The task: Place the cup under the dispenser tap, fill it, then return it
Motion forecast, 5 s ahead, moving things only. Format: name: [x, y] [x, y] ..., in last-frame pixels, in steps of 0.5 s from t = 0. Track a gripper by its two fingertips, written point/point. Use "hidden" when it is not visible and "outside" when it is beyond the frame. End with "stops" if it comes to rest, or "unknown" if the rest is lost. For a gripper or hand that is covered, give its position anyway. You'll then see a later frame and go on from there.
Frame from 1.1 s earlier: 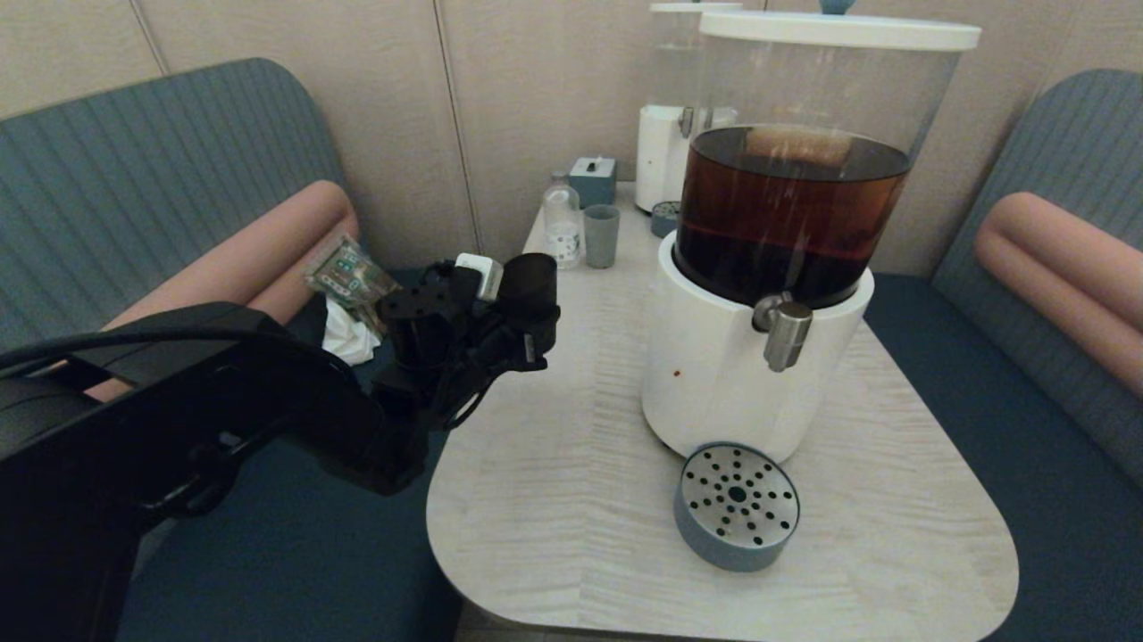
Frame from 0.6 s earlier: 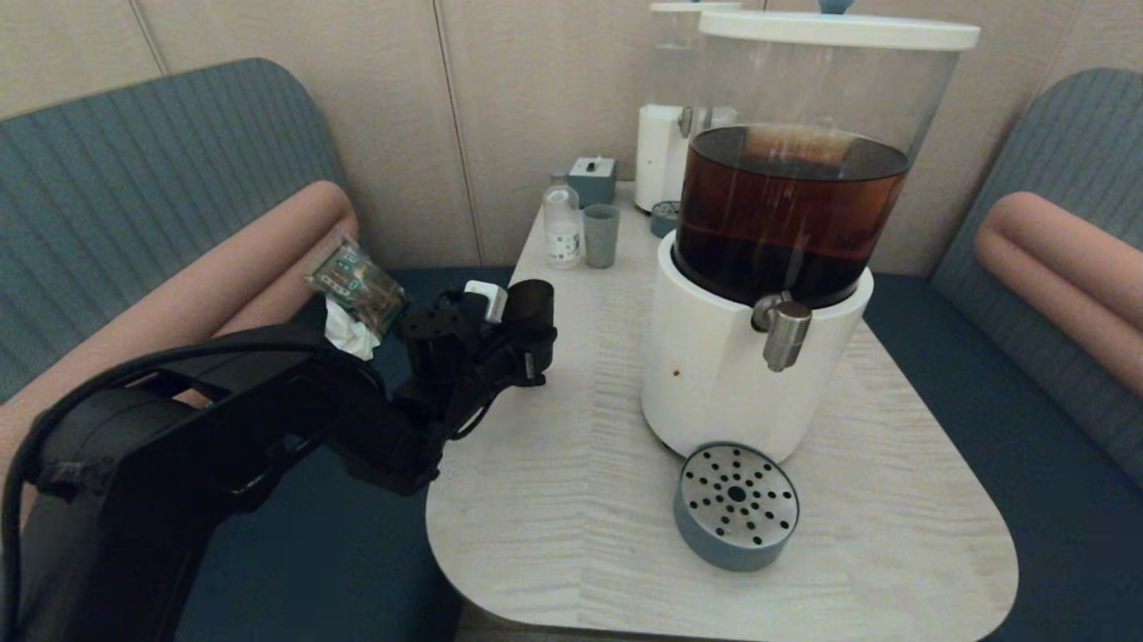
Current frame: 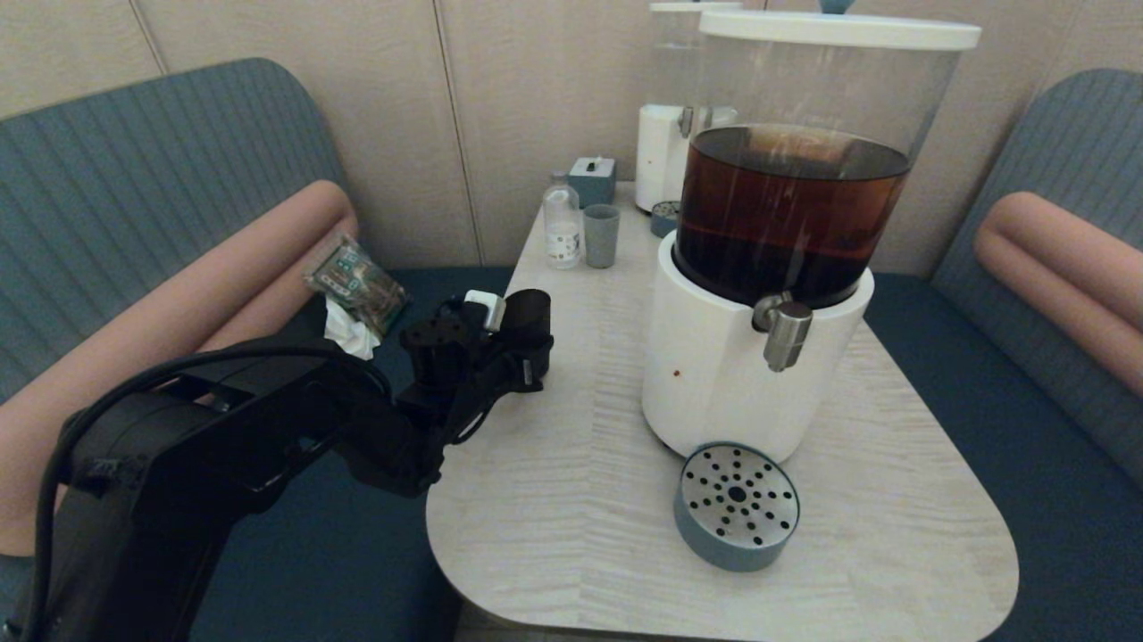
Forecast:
robot's left gripper: [515, 328]/[549, 336] [517, 332]/[550, 339] [516, 338]/[553, 346] [515, 327]/[567, 338] [507, 326]/[568, 340] [488, 320]/[555, 335] [427, 276]/[510, 294] [312, 279]/[367, 293] [74, 271]/[77, 271] outside outside

